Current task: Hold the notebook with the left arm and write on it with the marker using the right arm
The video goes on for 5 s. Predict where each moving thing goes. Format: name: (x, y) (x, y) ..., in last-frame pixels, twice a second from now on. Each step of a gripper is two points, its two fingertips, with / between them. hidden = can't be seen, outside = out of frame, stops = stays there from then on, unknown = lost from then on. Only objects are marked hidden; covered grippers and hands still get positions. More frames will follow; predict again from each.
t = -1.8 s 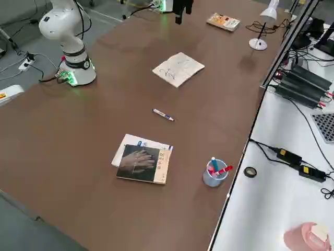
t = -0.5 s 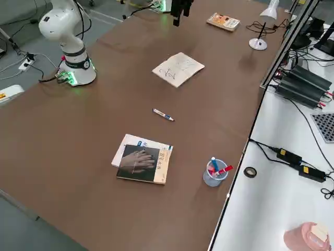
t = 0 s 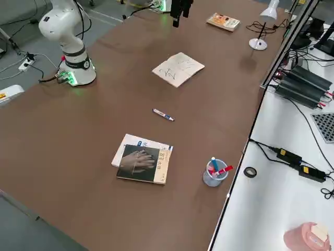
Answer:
robot's left gripper: outside outside outside outside (197, 9)/(204, 4) (194, 23)/(200, 18) (191, 35)/(196, 29) (190, 44)/(196, 38) (188, 49)/(194, 42) (188, 52)/(195, 46) (188, 57)/(195, 50)
robot's right gripper: (176, 26)/(185, 16) (176, 26)/(185, 16) (175, 27)/(184, 18) (175, 28)/(184, 19) (175, 34)/(183, 24) (176, 51)/(182, 39) (179, 58)/(184, 47) (178, 56)/(184, 45) (177, 52)/(185, 41) (175, 49)/(183, 39) (174, 48)/(183, 38)

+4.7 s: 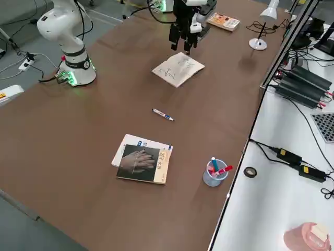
robot's left gripper: (188, 54)/(195, 48) (188, 58)/(194, 51) (188, 59)/(194, 52) stops
robot's right gripper: (174, 49)/(183, 38) (173, 48)/(183, 38) (173, 47)/(182, 37) (173, 46)/(183, 36) (172, 47)/(182, 37) (171, 49)/(181, 39) (169, 59)/(178, 48) (171, 80)/(178, 68) (173, 100)/(179, 88) (165, 107)/(171, 95) (159, 111)/(164, 100)

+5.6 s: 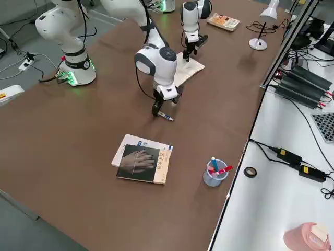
robot's right gripper: (156, 115)/(162, 104) (156, 118)/(162, 107) (157, 118)/(163, 107) (158, 118)/(164, 108) (159, 119)/(164, 110) (161, 118)/(164, 114) (162, 117)/(163, 115) (168, 103)/(170, 101) (180, 77)/(182, 75) (184, 58)/(186, 58) (184, 49)/(186, 49)

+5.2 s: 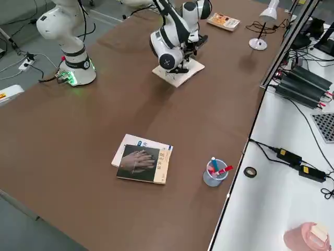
robot's right gripper: (181, 50)/(184, 50) (179, 54)/(182, 53) (175, 57)/(178, 56) (173, 59)/(176, 59) (173, 60)/(175, 60) (172, 60)/(175, 60) (172, 60)/(174, 60) stops

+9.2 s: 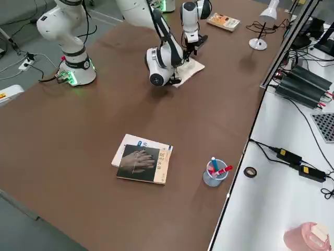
robot's right gripper: (173, 61)/(176, 61) (174, 63)/(176, 62) (174, 63)/(176, 63) (174, 63)/(176, 63) (174, 62)/(176, 61) (174, 60)/(176, 60) (175, 58)/(177, 58) (175, 58)/(177, 58) (175, 60)/(177, 59) (171, 61)/(173, 60) (164, 68)/(166, 65)

